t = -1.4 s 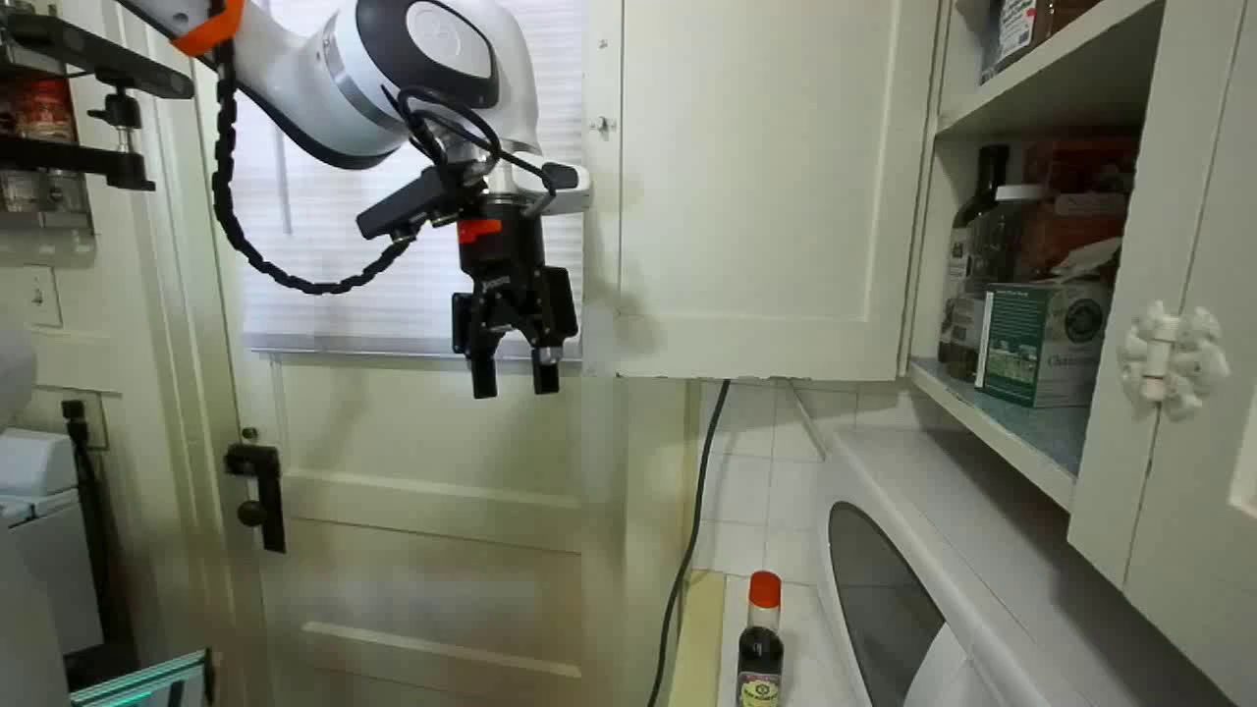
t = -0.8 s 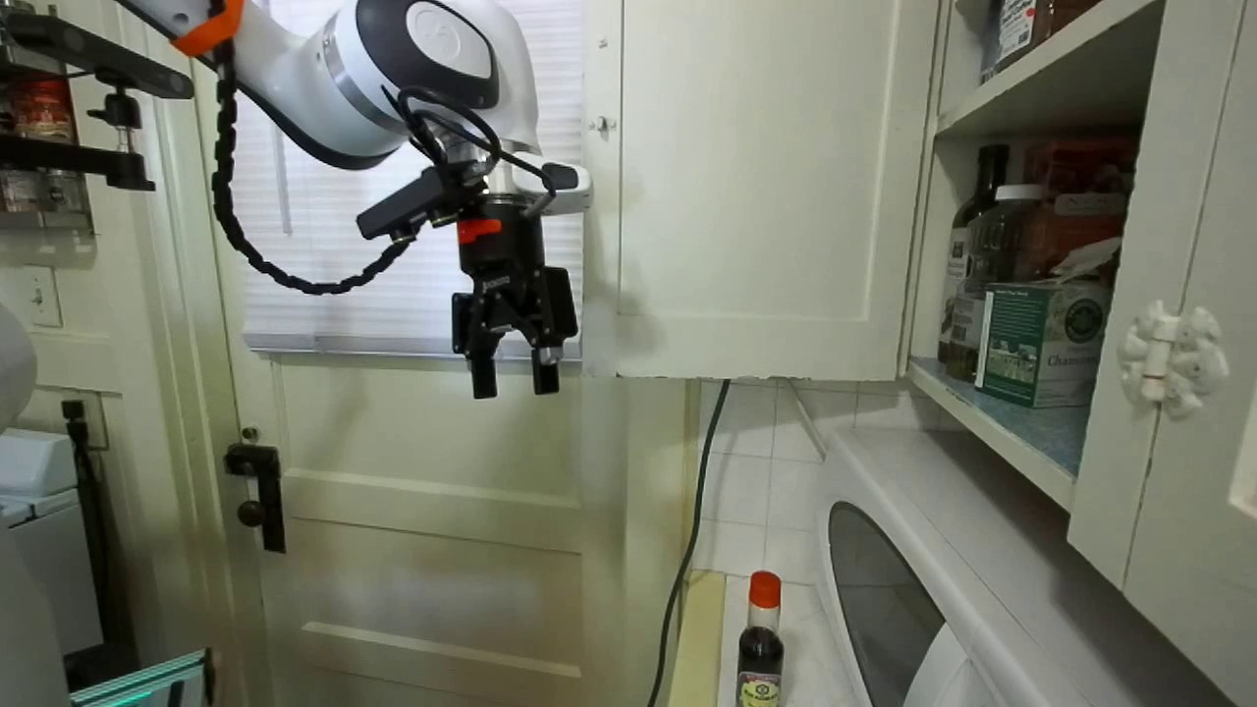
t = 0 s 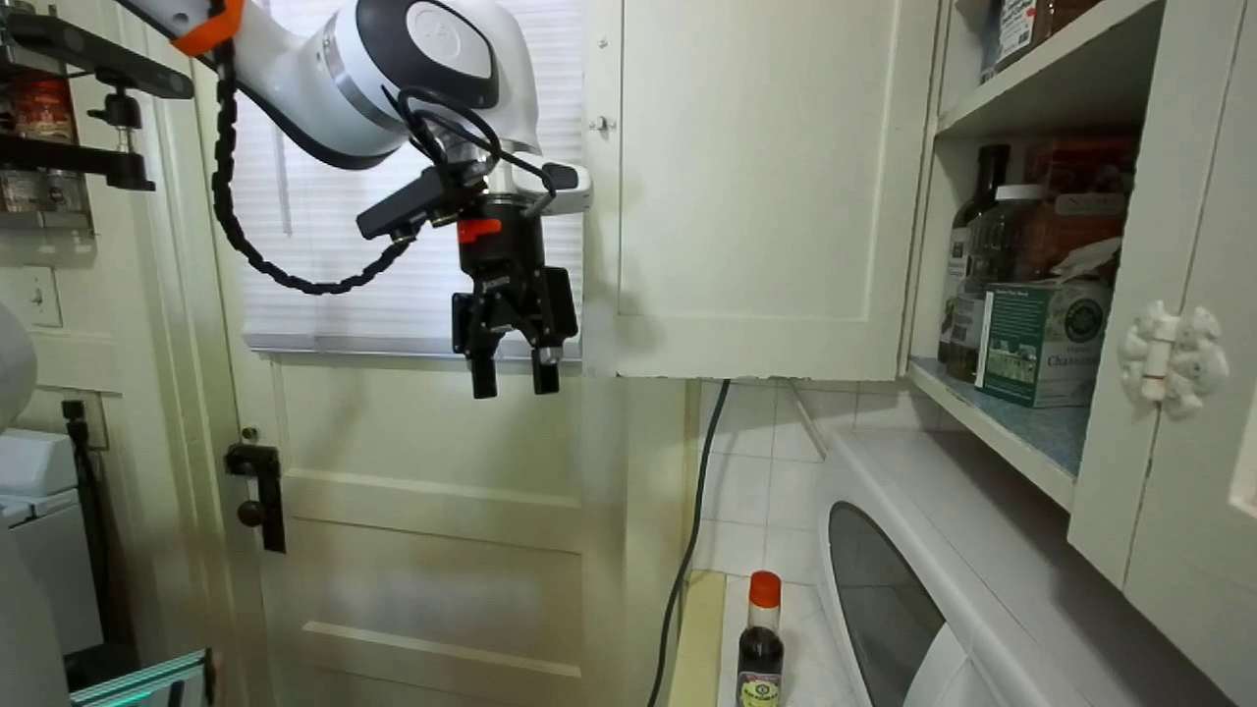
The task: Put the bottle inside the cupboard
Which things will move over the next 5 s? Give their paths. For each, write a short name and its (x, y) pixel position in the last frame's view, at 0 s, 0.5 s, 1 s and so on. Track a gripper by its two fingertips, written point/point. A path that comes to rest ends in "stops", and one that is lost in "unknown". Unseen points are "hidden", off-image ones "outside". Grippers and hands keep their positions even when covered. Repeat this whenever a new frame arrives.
gripper: (546, 393)/(489, 396) (561, 396)/(509, 397) (632, 455)/(592, 438) (711, 507)/(672, 480) (715, 502)/(676, 475) (731, 487)/(696, 450) (747, 496)/(718, 453) (722, 544)/(701, 496) (720, 551)/(699, 501) (726, 552)/(705, 501) (728, 561)/(708, 508)

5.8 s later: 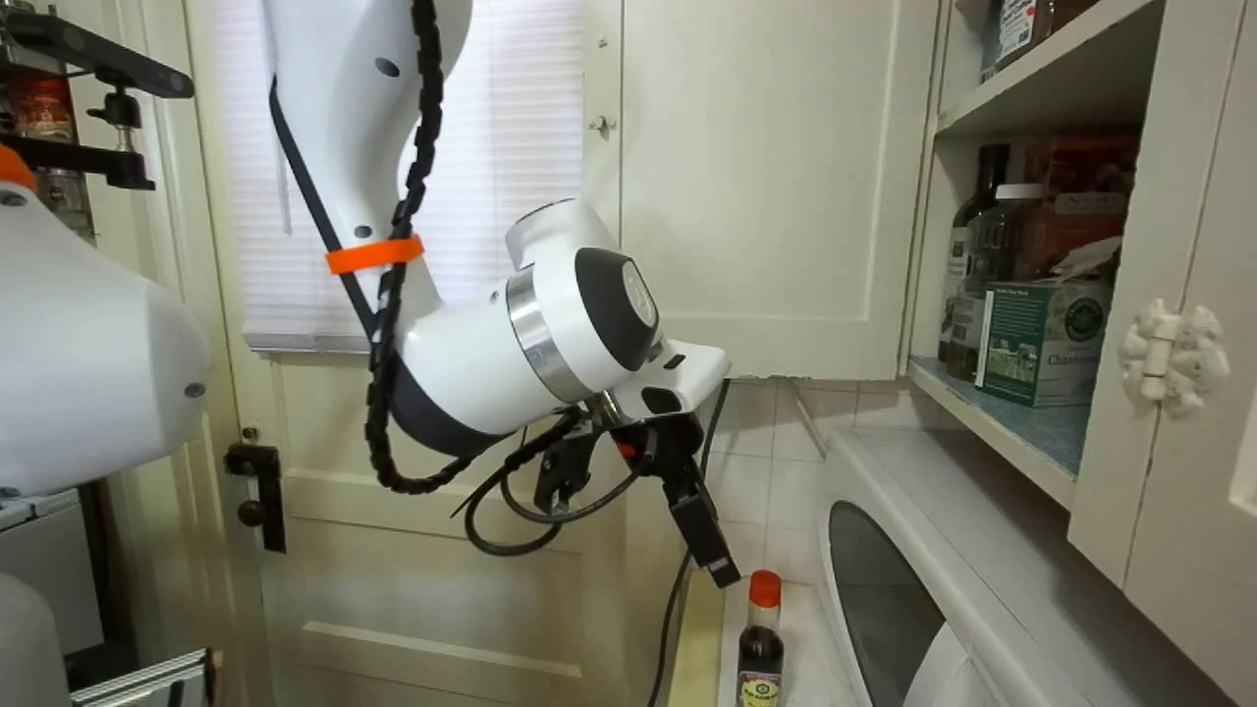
soy sauce bottle with red cap: (760, 656) (760, 656) (760, 656) (760, 656) (760, 656) (760, 656) (761, 654) (763, 648) (765, 642) (770, 613) (795, 547)
gripper: (727, 577)/(708, 523) (724, 592)/(704, 537) (734, 607)/(712, 549) (772, 630)/(748, 570) (772, 640)/(749, 580) (774, 650)/(756, 590) (768, 627)/(754, 573) (764, 613)/(758, 590) (765, 599)/(759, 578) (770, 569)/(764, 549) (775, 485)/(771, 469)

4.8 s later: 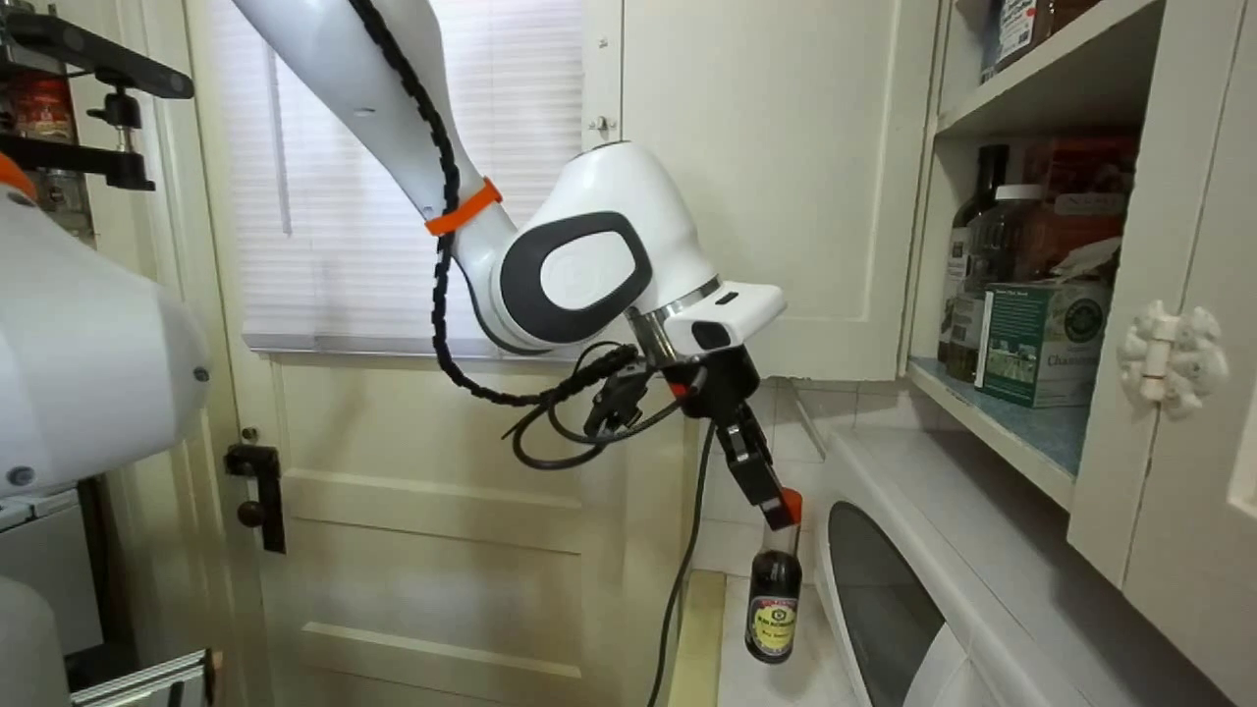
soy sauce bottle with red cap: (776, 581) (824, 494) (873, 407) (921, 336) (970, 329) (984, 328) (1021, 331) (1064, 334) (1090, 336) stops
gripper: (781, 524)/(775, 505) (759, 408)/(756, 396) (814, 293)/(813, 286) (930, 246)/(928, 240) (978, 243)/(974, 236) (980, 245)/(974, 238) (1026, 222)/(1015, 218) (1073, 241)/(1060, 237) (1098, 239)/(1077, 231) (1101, 224)/(1068, 214) (1025, 228)/(982, 243)

